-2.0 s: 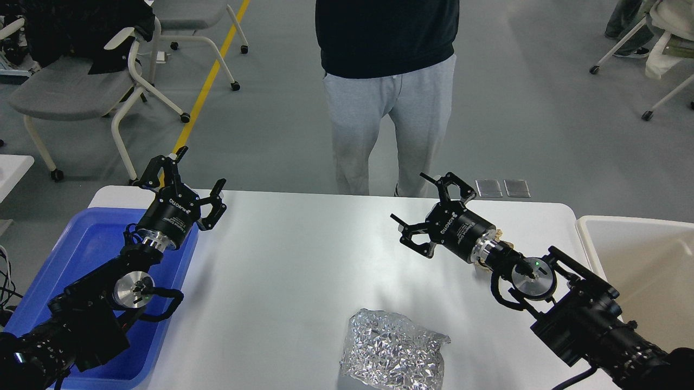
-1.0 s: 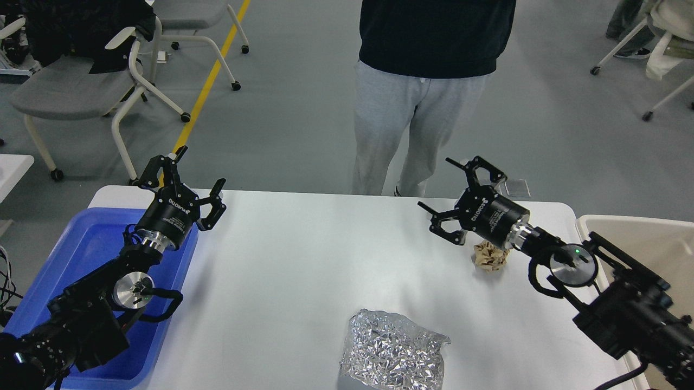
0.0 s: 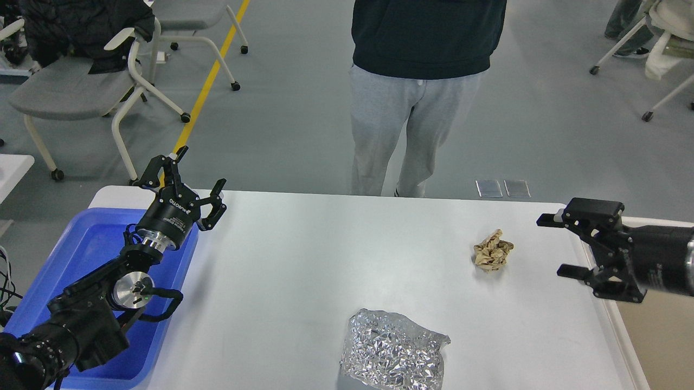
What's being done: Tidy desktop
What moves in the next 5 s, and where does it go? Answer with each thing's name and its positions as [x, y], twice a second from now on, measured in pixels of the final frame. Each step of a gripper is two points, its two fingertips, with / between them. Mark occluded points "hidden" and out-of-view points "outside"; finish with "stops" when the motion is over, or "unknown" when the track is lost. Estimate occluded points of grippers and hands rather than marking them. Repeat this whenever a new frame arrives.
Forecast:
crumpled aluminum foil tray: [393, 352] [393, 352] [393, 352] [393, 352] [393, 352] [393, 352] [393, 352] [387, 350] [406, 340] [444, 302] [511, 239]
robot's right gripper: [539, 196]/[549, 243] [520, 299]/[550, 336] [478, 336]/[510, 366] [449, 338]/[481, 367] [434, 346]/[465, 373] [419, 348]/[448, 373] [417, 352]/[437, 368] [423, 357]/[425, 359] [430, 363]/[430, 363] [455, 336]/[455, 336] [525, 276]/[525, 276]

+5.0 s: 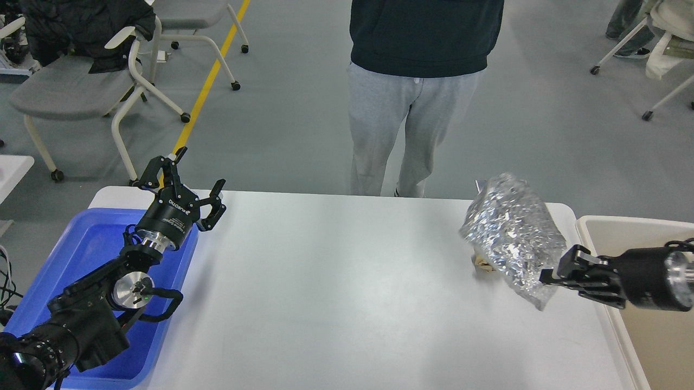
crumpled aluminum foil tray: [514, 236] [630, 172] hidden hidden [687, 300] [683, 309] hidden hidden hidden hidden hidden
robot's right gripper: [529, 272]/[529, 272] [634, 212]/[634, 212] outside outside outside outside outside outside [672, 166]/[648, 206] [546, 90]/[510, 130] [459, 125]/[425, 161]

